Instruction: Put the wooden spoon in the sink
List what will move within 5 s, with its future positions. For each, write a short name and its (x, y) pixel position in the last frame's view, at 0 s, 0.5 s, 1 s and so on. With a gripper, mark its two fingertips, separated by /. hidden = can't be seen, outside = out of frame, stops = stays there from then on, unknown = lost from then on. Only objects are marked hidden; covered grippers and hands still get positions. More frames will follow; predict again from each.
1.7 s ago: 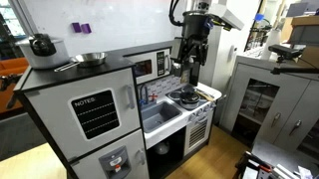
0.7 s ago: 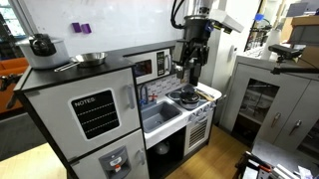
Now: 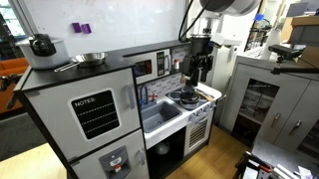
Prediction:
gripper: (202, 81)/(189, 85) (211, 84)/(200, 88) (215, 85)/(203, 89) (215, 86)/(203, 89) (219, 86)/(208, 89) (220, 86)/(209, 89) (220, 86)/(209, 89) (220, 86)/(209, 89) (221, 87)/(210, 91) (223, 85)/(214, 89) (216, 84)/(208, 88)

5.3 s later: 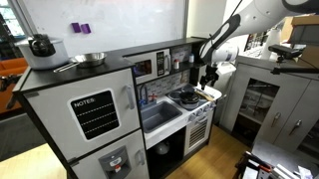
gripper: (212, 86)/(204, 89) (212, 90)/(204, 94) (211, 90)/(203, 94) (211, 91)/(203, 94) (211, 91)/(203, 94) (210, 91)/(203, 94) (209, 92)/(201, 95) (206, 93)/(200, 96) (204, 95)/(201, 96) (203, 95)/(201, 96) (204, 93)/(202, 94)

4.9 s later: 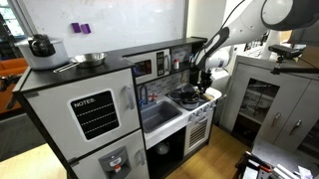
wooden spoon: (203, 94) (207, 92) (212, 94) (216, 92) (214, 86) (204, 84) (195, 82) (193, 83) (192, 83) (183, 86) (172, 90)
gripper: (204, 93)/(202, 94) (206, 91)/(204, 92) (210, 92)/(208, 93) (214, 90)/(212, 91) (212, 84)/(210, 85) (203, 82)/(200, 83) (193, 80)/(191, 81) (191, 80)/(189, 82) (191, 80)/(189, 82) (188, 81)/(186, 83) (171, 88)/(168, 89)

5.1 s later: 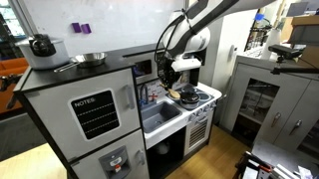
wooden spoon: (170, 91) (163, 97) (158, 108) (156, 115) (158, 111) (159, 107) (158, 108) (157, 111) (157, 115) (157, 117) (157, 119)
gripper: (169, 88)/(167, 89) (163, 94)/(160, 94) (159, 107)/(156, 106) (158, 116)/(154, 115) (161, 110)/(159, 108) (163, 105)/(161, 103) (161, 105)/(159, 103) (159, 110)/(157, 108) (160, 114)/(157, 113) stops

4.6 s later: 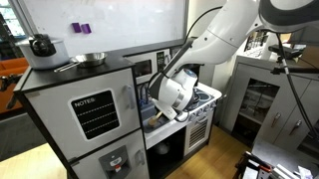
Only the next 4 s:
gripper: (160, 117)/(158, 115) (159, 117)/(157, 115) (161, 118)/(156, 113) (165, 116)/(155, 106) (164, 106)/(153, 97) (164, 112)/(151, 106) (175, 121)/(160, 120) (175, 119)/(161, 122) (178, 117)/(165, 124)

